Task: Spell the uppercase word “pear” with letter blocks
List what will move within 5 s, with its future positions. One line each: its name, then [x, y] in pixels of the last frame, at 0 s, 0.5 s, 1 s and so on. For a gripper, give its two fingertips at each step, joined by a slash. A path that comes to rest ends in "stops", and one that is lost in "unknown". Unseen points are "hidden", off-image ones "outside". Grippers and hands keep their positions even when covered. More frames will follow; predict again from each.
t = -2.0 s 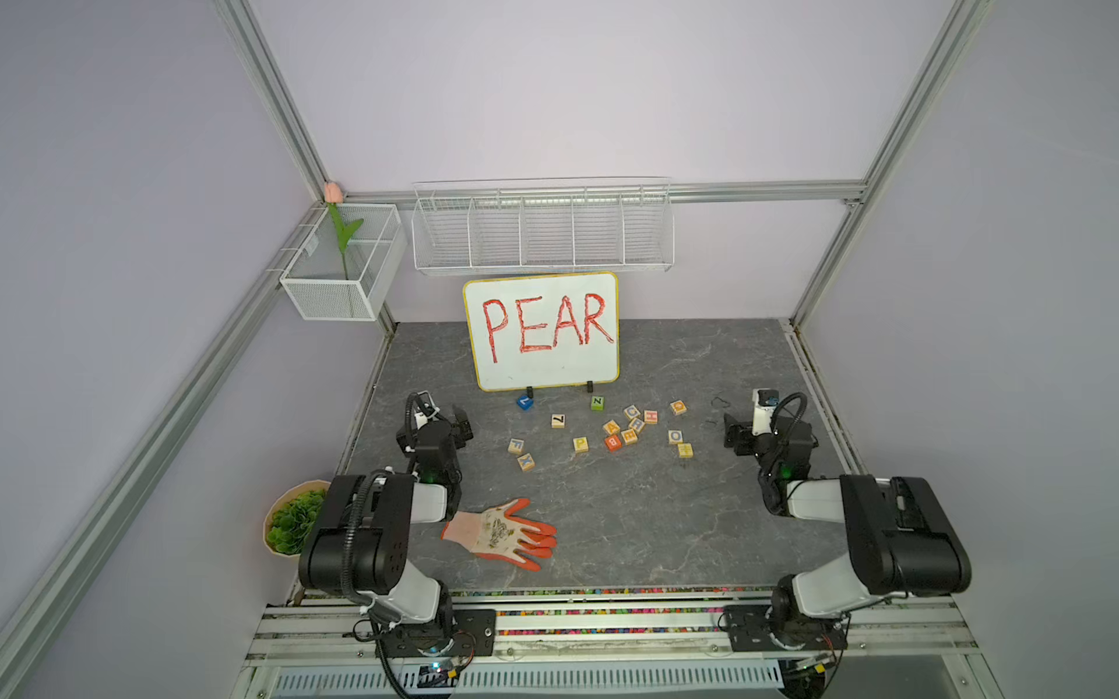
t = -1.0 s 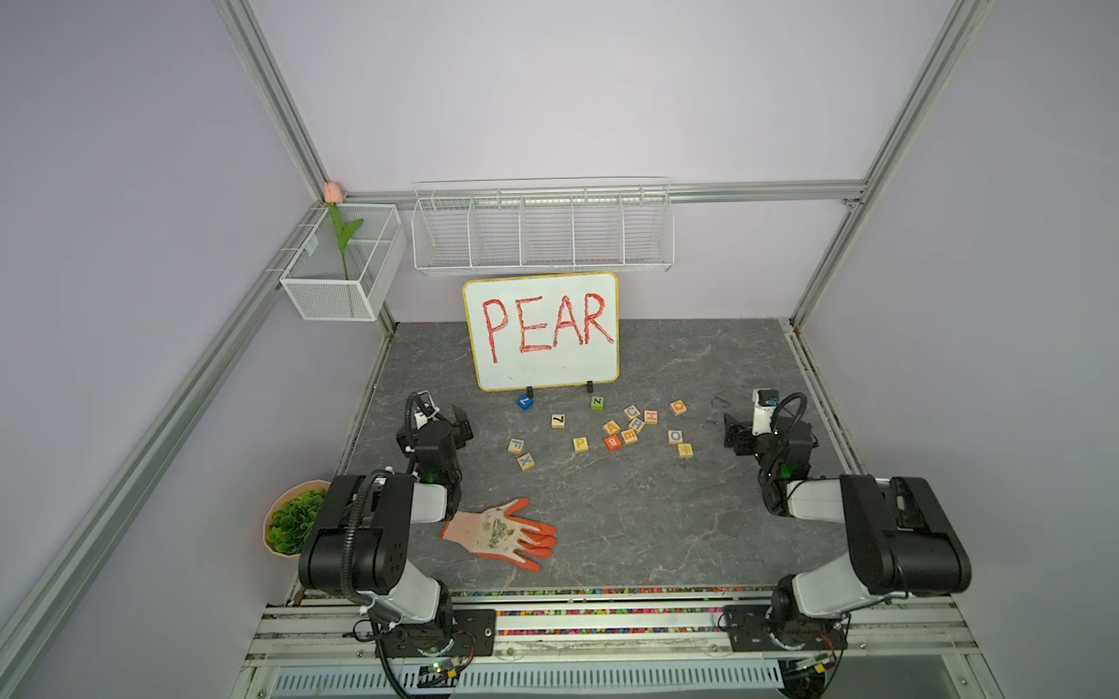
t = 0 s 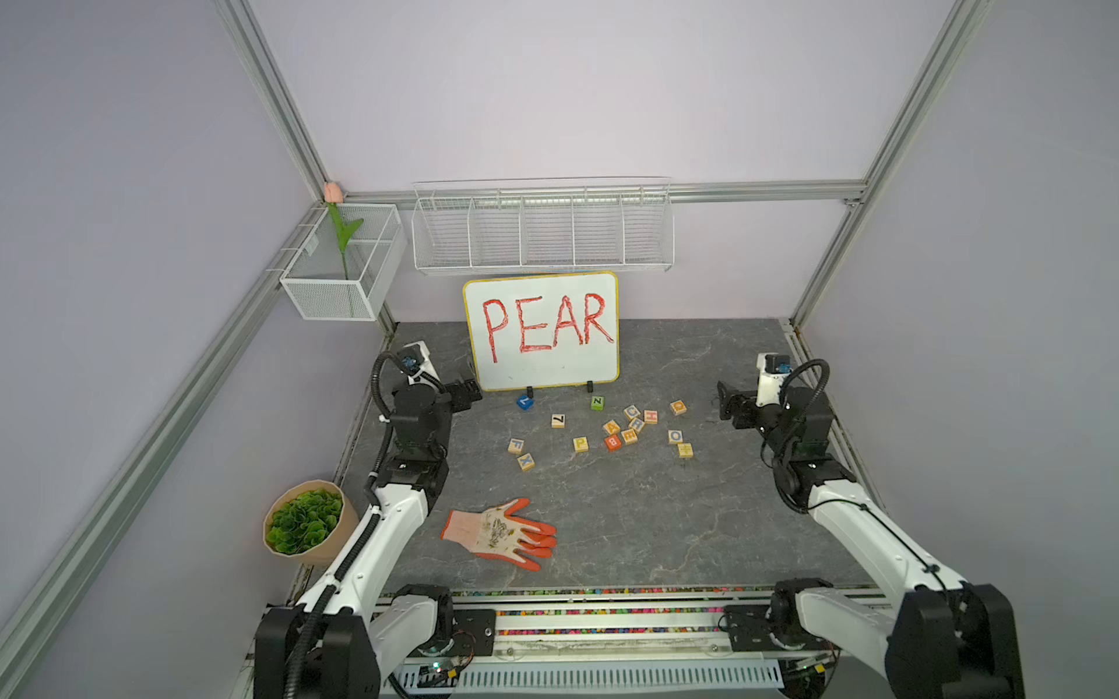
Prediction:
yellow letter P block: [581, 444] [581, 444] [581, 444] [581, 444] hidden hidden hidden hidden hidden [572, 495] [572, 495]
robot's left gripper: [422, 372]/[468, 360] [547, 424]/[584, 413] [553, 431]/[589, 413] [557, 444]/[593, 434] [562, 445]/[590, 439] [572, 446]/[586, 444] [567, 460]/[579, 459] [564, 495]/[576, 494] [560, 494]/[582, 492] [558, 449]/[590, 450] [617, 415]/[648, 424]
robot's right gripper: [721, 383]/[759, 378] [647, 418]/[673, 416] [674, 416]/[707, 427] [689, 415]/[730, 420] [679, 423]/[719, 422] [678, 423]/[718, 421] [677, 423]/[716, 421] [674, 423]/[713, 421] [673, 425]/[712, 422] [676, 414]/[716, 413] [675, 410]/[715, 411]

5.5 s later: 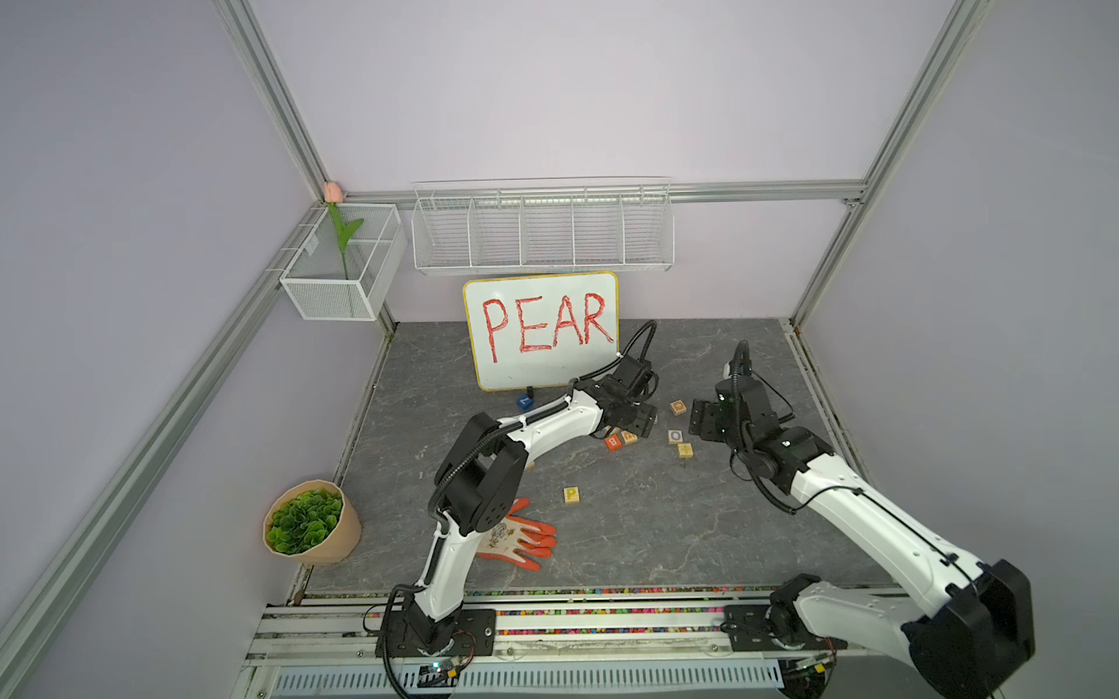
orange letter E block: [629, 437] hidden hidden hidden hidden hidden hidden hidden hidden [591, 496] [591, 496]
robot's left gripper: [624, 412]/[652, 423] [628, 429]/[653, 443] [631, 434]/[653, 447] [626, 439]/[638, 445] [616, 430]/[628, 433] [594, 483]/[607, 484] [587, 491]/[599, 492] [583, 493]/[599, 494] [580, 489]/[601, 491] [590, 445]/[619, 450] [594, 414]/[622, 421]
robot's right gripper: [695, 404]/[736, 408] [700, 409]/[741, 413] [700, 409]/[741, 413] [696, 410]/[737, 413] [694, 407]/[734, 410] [691, 414]/[730, 416] [690, 414]/[729, 416] [690, 414]/[729, 416] [690, 414]/[729, 416] [686, 419]/[725, 421] [679, 417]/[716, 420]

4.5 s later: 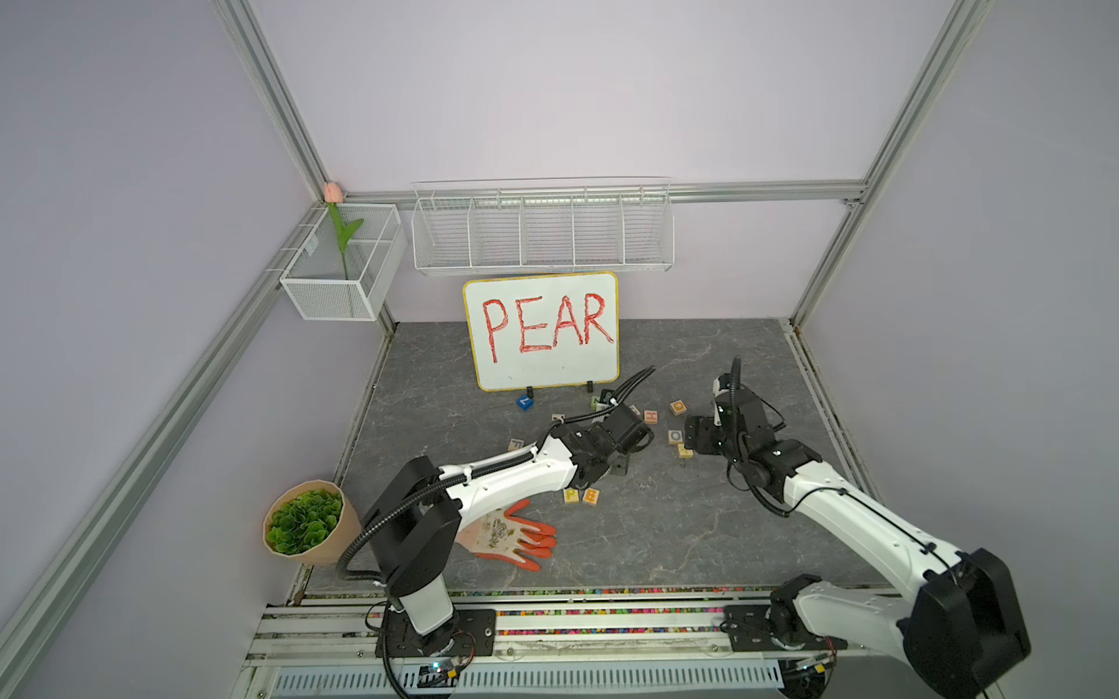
robot's left gripper: [590, 445]/[619, 450] [594, 414]/[622, 421] [599, 423]/[627, 424] [599, 433]/[622, 429] [603, 430]/[615, 428] [601, 424]/[613, 424] [605, 481]/[617, 483] [609, 500]/[621, 502] [605, 496]/[617, 499] stops
robot's right gripper: [686, 419]/[725, 421] [679, 417]/[716, 420] [665, 419]/[700, 420] [656, 425]/[689, 420] [658, 426]/[691, 421] [658, 425]/[692, 420] [666, 423]/[701, 418] [681, 427]/[718, 424] stops

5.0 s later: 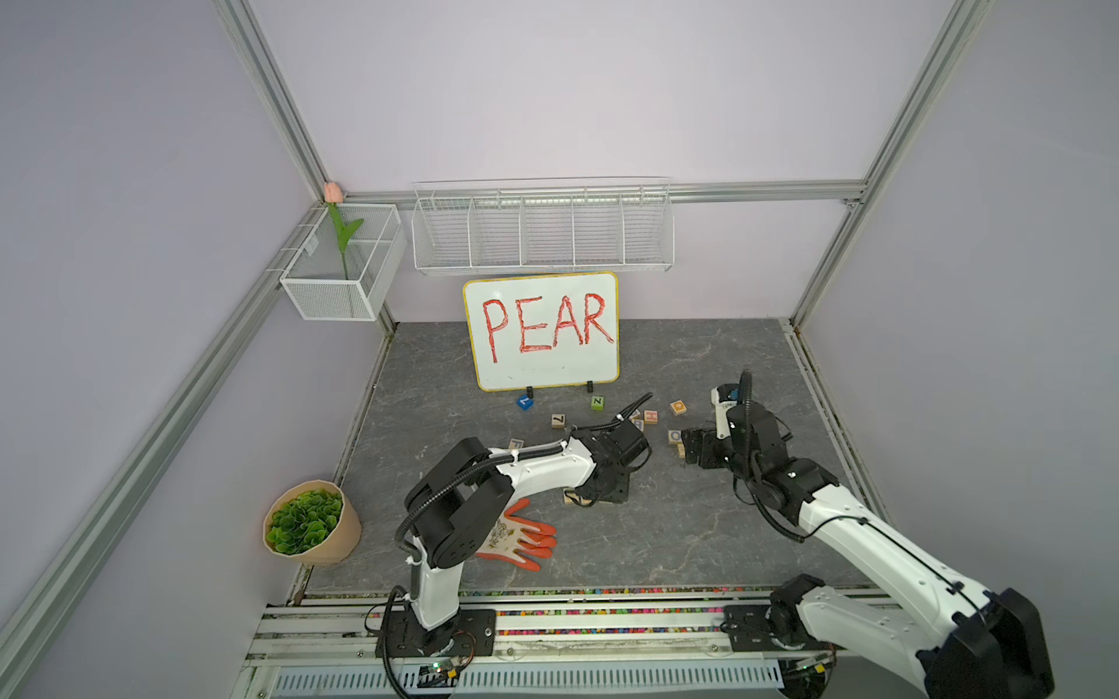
robot's left gripper: [600, 492]/[616, 494] [596, 487]/[619, 490] [609, 423]/[636, 429] [628, 417]/[652, 425] [630, 428]/[647, 434] [628, 433]/[640, 436] [622, 476]/[634, 479] [619, 501]/[631, 503] [620, 501]/[633, 503] [618, 499]/[636, 501] [617, 483]/[639, 487]

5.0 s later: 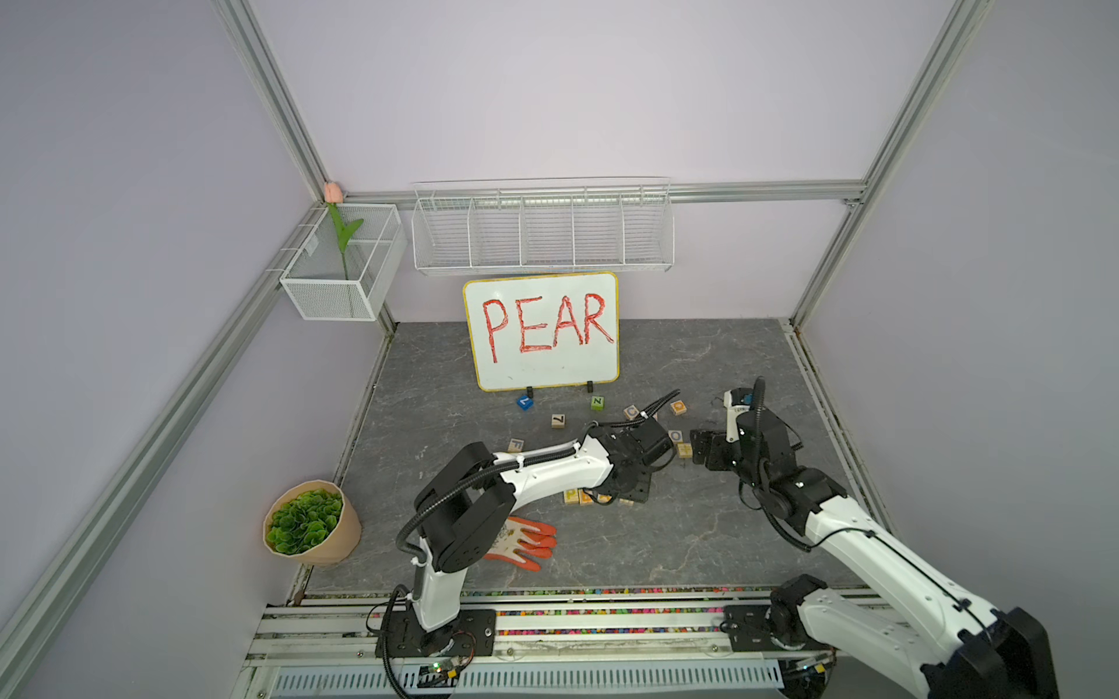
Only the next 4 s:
robot's left gripper: [617, 486]/[639, 490] [619, 461]/[645, 467] [484, 385]/[529, 378] [412, 417]/[455, 400] [407, 432]/[450, 416] [407, 424]/[450, 409] stops
robot's right gripper: [691, 430]/[729, 430] [700, 423]/[739, 425] [747, 404]/[788, 417] [767, 417]/[807, 433] [750, 411]/[790, 419] [739, 405]/[779, 408] [734, 416]/[773, 418] stops

